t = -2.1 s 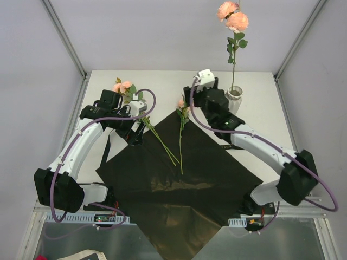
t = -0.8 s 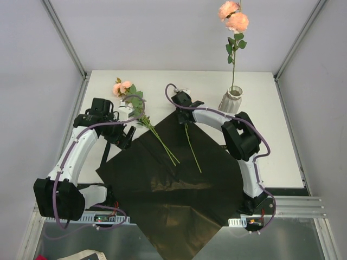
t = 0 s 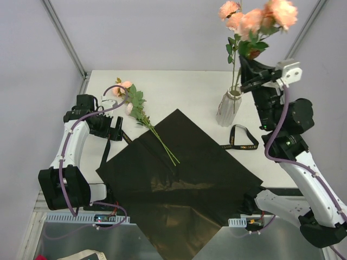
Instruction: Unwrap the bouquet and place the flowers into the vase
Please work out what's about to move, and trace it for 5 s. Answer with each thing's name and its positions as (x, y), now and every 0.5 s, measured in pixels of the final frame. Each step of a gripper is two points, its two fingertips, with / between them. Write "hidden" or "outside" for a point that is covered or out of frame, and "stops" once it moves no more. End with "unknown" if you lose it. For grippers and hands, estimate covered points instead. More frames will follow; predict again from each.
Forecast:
peach rose stem with bud: (259, 38) (279, 29) (282, 24) (272, 31) (254, 58) (250, 65) stops
long stem with large orange-peach blooms: (142, 114) (142, 114) (142, 114) (142, 114) (142, 114) (142, 114) (142, 114) (142, 114) (142, 113) (144, 111) (162, 93)
robot's left gripper: (106, 134)/(122, 139) (109, 133)/(124, 138) (109, 133)/(125, 138) (109, 133)/(125, 138) (109, 132)/(124, 138) (105, 129)/(121, 133) (100, 129)/(116, 132) (99, 131)/(115, 134) stops
robot's right gripper: (240, 55)/(240, 55) (263, 36)/(263, 36) (275, 23)/(275, 23) (260, 34)/(260, 34) (242, 55)/(261, 57) (180, 79)/(198, 69) (153, 124)/(159, 117) (147, 123)/(152, 118) (149, 126)/(153, 123) (152, 122)/(152, 122) (159, 105)/(159, 105)

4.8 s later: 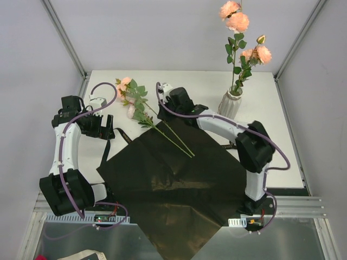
long stem with large orange-peach blooms: (148, 108) (189, 62) (237, 32) (255, 34) (250, 33) (250, 31) (250, 29) (246, 38) (235, 66) (226, 68) (224, 67)
robot's left gripper: (98, 132)/(115, 136) (98, 132)/(114, 136) (98, 131)/(114, 135) (97, 127)/(113, 131) (97, 125)/(113, 128) (97, 123)/(113, 126) (97, 123)/(112, 127) (95, 121)/(111, 126) (95, 123)/(112, 128) stops
robot's right gripper: (158, 117)/(158, 117) (171, 79)/(171, 79) (242, 24)/(242, 24) (257, 26)/(257, 26) (252, 29)/(252, 29) (248, 34)/(248, 34) (243, 43)/(243, 43) (242, 60)/(255, 59) (226, 77)/(242, 74) (198, 107)/(210, 102) (157, 131)/(164, 125)

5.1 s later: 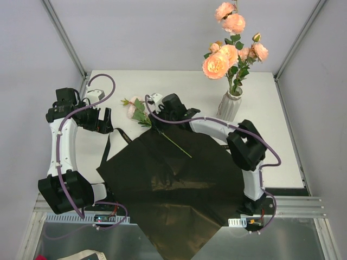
pale pink rose stem: (151, 123) (151, 123) (152, 123) (147, 84) (187, 42) (249, 24) (268, 21) (260, 28) (252, 35) (245, 63) (245, 65)
robot's right gripper: (152, 129)/(158, 123) (154, 135)/(160, 130) (157, 130)/(157, 130) (153, 105)/(153, 105) (183, 75)/(183, 75) (250, 36)/(250, 36) (262, 26)/(262, 26) (248, 39)/(248, 39) (242, 55)/(243, 55) (240, 67)/(262, 64) (241, 94)/(262, 97)

